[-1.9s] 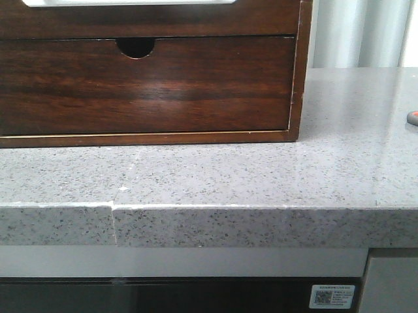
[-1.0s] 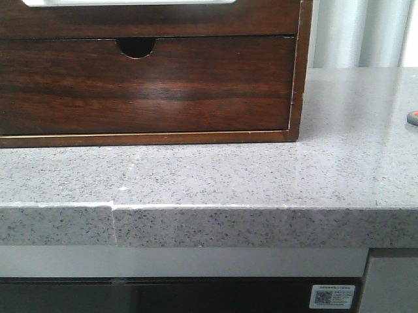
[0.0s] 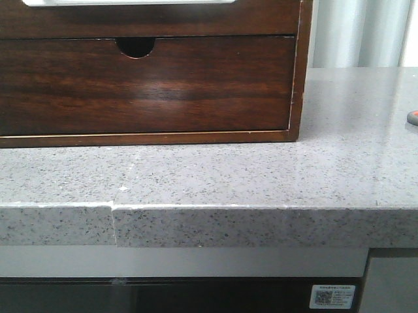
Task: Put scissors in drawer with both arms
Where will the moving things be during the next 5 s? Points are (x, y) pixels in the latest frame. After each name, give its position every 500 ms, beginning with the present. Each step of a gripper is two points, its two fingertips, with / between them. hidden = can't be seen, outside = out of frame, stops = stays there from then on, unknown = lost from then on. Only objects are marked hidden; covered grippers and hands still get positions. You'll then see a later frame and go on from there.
wooden drawer with white handle: (149, 18) (149, 18) (149, 18) (149, 18) (149, 18) (149, 18) (149, 18) (149, 18) (149, 18) (150, 17) (168, 22)
left gripper: outside outside outside outside outside outside (32, 29)/(35, 37) (67, 23)/(69, 31) (70, 0)/(72, 7) outside outside

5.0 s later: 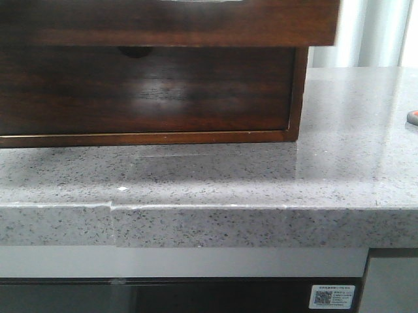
wooden drawer with white handle: (168, 22) (180, 29) (181, 37) stops

